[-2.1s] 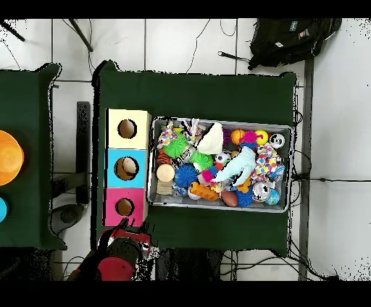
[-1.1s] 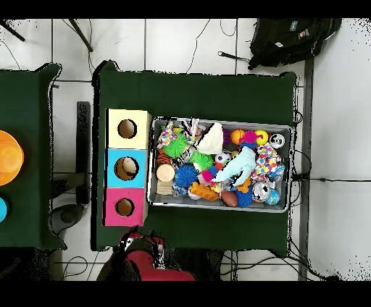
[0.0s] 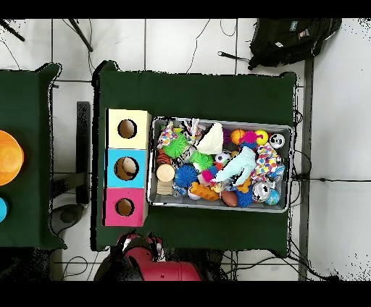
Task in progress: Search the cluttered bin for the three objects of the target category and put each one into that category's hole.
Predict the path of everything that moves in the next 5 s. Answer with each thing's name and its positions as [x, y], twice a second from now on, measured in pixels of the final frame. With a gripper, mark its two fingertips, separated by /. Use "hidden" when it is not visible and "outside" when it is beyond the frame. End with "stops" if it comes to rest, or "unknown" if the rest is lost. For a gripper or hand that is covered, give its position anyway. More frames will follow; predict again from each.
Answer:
gripper: [140, 232]/[153, 233] [143, 213]/[156, 215] [146, 195]/[159, 196] [147, 174]/[161, 174] [146, 163]/[159, 162] [148, 155]/[161, 154] [158, 148]/[172, 146] [161, 143]/[175, 141] [162, 140]/[176, 138] [165, 137]/[179, 135] [163, 124]/[176, 123]

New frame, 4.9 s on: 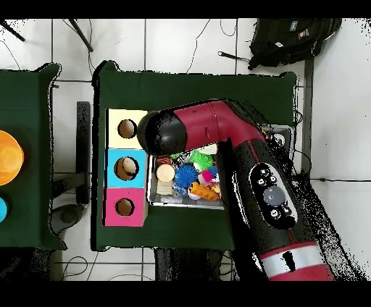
gripper: [163, 127]/[177, 125] [164, 112]/[177, 112] [170, 103]/[182, 103] [171, 98]/[184, 98] [171, 103]/[183, 102] [175, 111]/[188, 110] [178, 114]/[190, 114] [173, 123]/[184, 123] [163, 130]/[175, 129] [162, 132]/[173, 130] [162, 135]/[174, 134]

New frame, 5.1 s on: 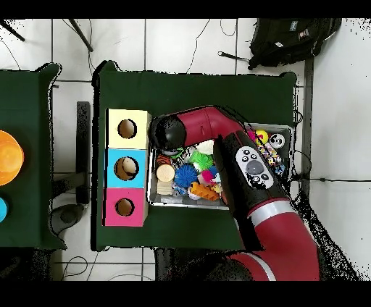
gripper: [162, 136]/[174, 134] [169, 135]/[169, 135] [171, 138]/[171, 138] [172, 135]/[172, 135] [170, 131]/[170, 131] [165, 132]/[165, 132] [165, 133]/[165, 133] [166, 135]/[166, 135] [162, 132]/[174, 131] stops

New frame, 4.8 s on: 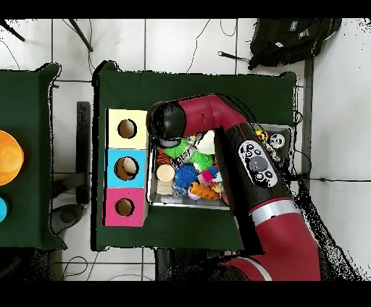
gripper: [161, 130]/[173, 129] [161, 135]/[173, 134] [163, 135]/[174, 135] [165, 136]/[176, 135] [165, 134]/[176, 133] [162, 139]/[173, 138] [160, 144]/[171, 143] [168, 142]/[168, 142] [166, 145]/[166, 145] [165, 145]/[165, 145] [159, 146]/[159, 146]

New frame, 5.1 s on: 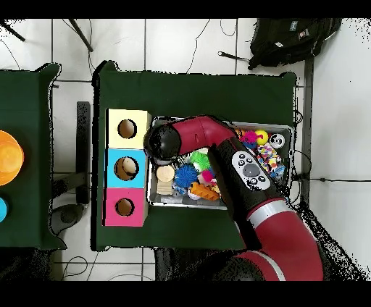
gripper: [158, 148]/[158, 148] [156, 152]/[156, 152] [156, 152]/[156, 152] [157, 143]/[157, 143] [152, 134]/[152, 134] [149, 130]/[149, 130] [150, 128]/[150, 128] [153, 128]/[153, 128] [153, 127]/[153, 127] [150, 127]/[150, 127] [147, 129]/[147, 129]

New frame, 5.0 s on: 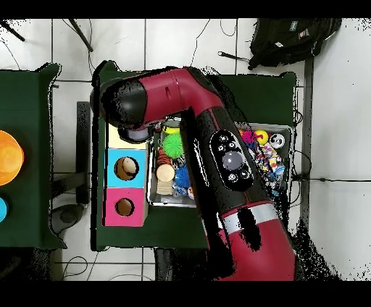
polka-dot fabric toy: hidden hidden hidden hidden hidden hidden [123, 149] [121, 146] [122, 141] [125, 133] [128, 127]
gripper: [146, 133]/[146, 133] [143, 139]/[143, 139] [139, 144]/[139, 144] [134, 143]/[134, 143] [132, 143]/[132, 143] [129, 145]/[129, 145] [120, 147]/[120, 147] [118, 143]/[118, 143] [119, 136]/[119, 136] [121, 128]/[121, 128] [122, 124]/[122, 124]

